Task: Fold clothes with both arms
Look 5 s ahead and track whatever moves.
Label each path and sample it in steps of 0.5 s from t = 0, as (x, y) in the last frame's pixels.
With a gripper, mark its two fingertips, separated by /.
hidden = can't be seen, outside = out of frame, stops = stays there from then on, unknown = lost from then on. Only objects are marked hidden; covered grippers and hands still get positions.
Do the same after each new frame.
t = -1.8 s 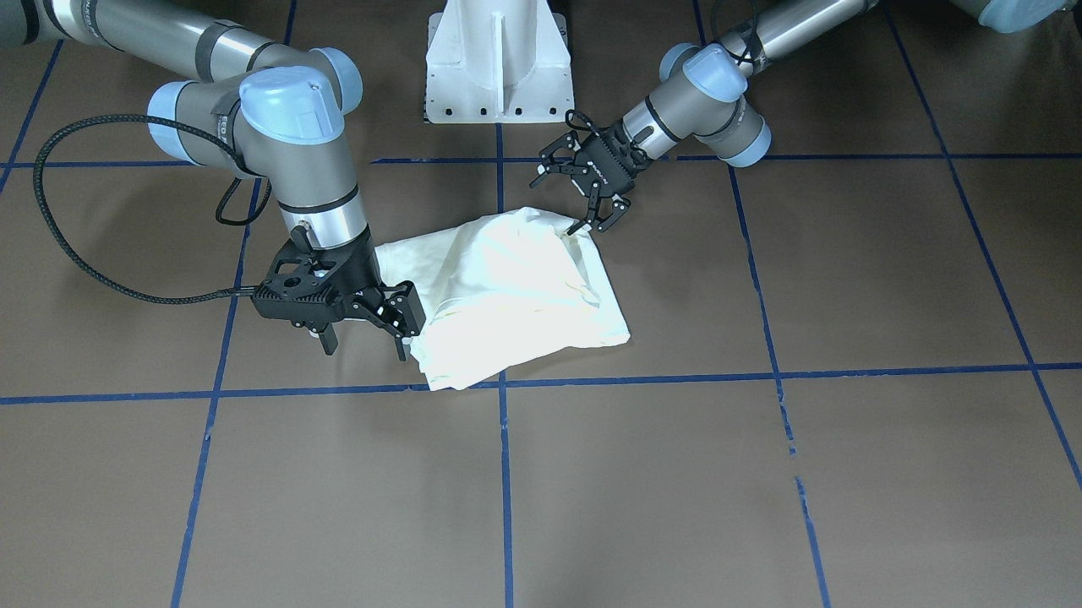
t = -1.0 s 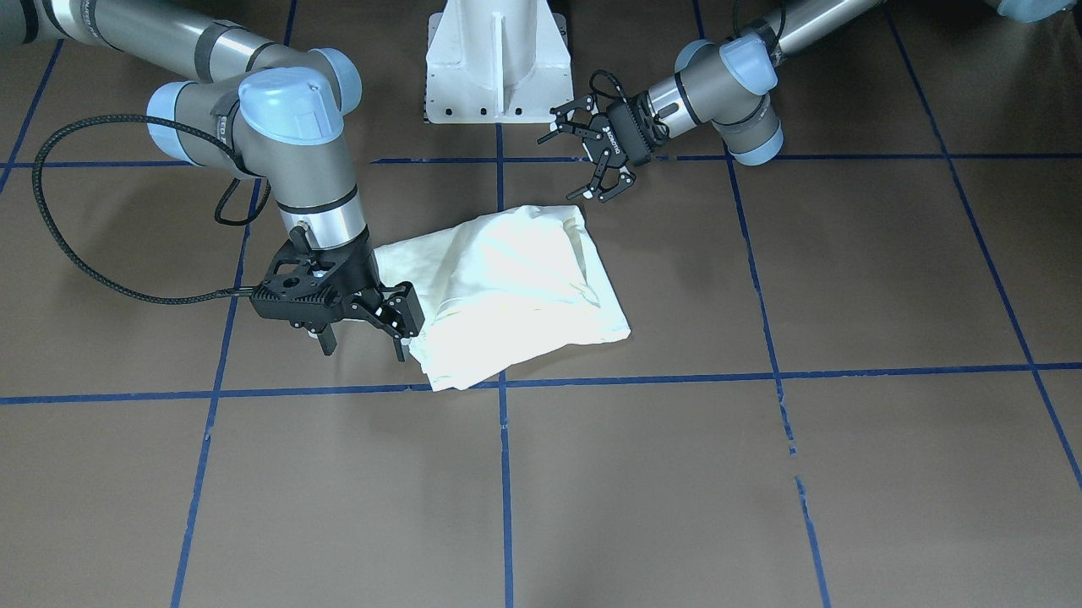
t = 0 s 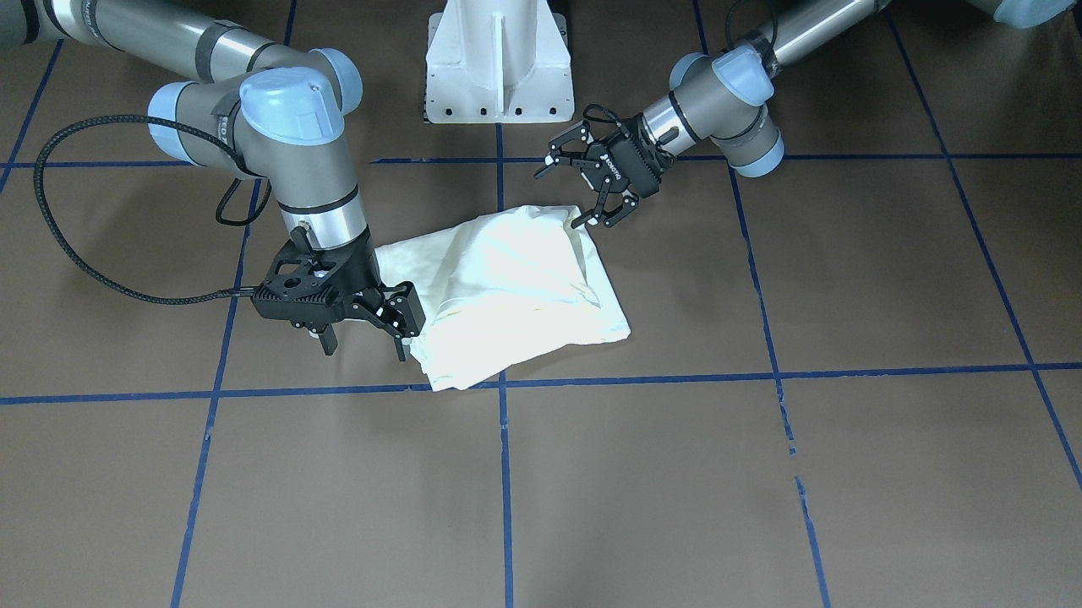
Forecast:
white folded garment: (509, 297) (509, 297) (511, 293) (513, 286) (516, 280) stops
robot's left gripper: (568, 225)/(535, 179) (560, 229)/(526, 185) (543, 210)/(525, 185) (551, 196)/(550, 195) (577, 197)/(576, 195) (610, 215)/(594, 192) (629, 237)/(596, 196) (611, 284)/(575, 257) (625, 309)/(592, 286) (627, 316)/(600, 294) (620, 313)/(597, 294)

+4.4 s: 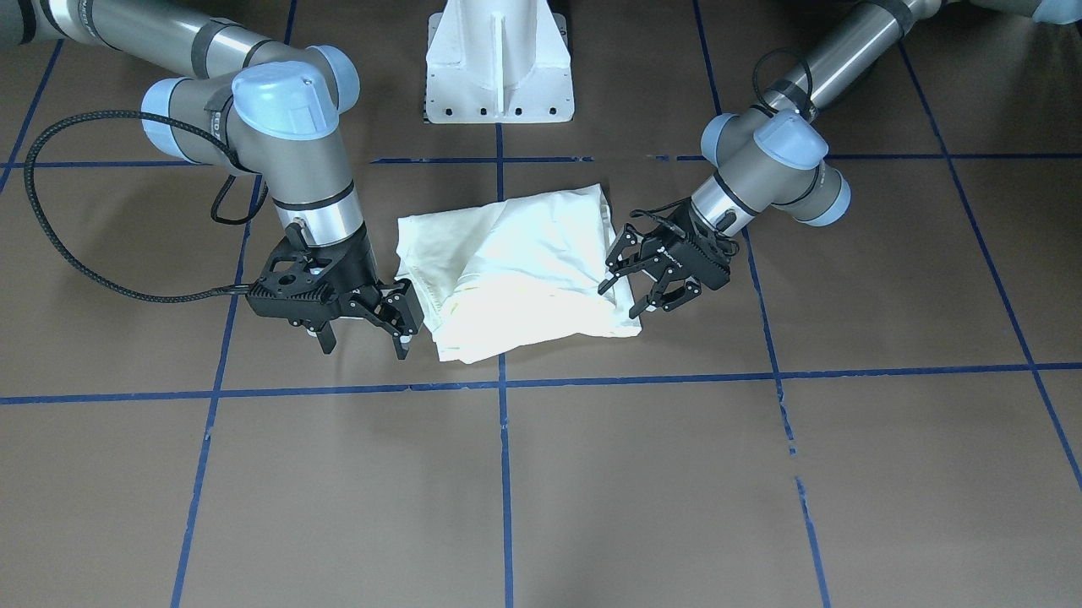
white folded garment: (519, 277) (519, 277) (520, 278) (532, 287) (547, 296) (561, 303) (565, 305) stops
robot's left gripper: (628, 316)/(600, 293) (621, 314)/(598, 295) (613, 308)/(594, 292) (611, 307)/(610, 307) (645, 337)/(644, 337) (667, 356)/(665, 355) (729, 367)/(684, 343) (732, 310)/(672, 285) (799, 274)/(727, 247) outside/(1038, 244) outside
robot's right gripper: (402, 356)/(335, 351) (402, 356)/(335, 351) (401, 356)/(334, 351) (401, 356)/(334, 351) (400, 356)/(333, 351) (399, 357)/(332, 352) (389, 356)/(321, 351) (299, 353)/(218, 356) (16, 358)/outside outside outside

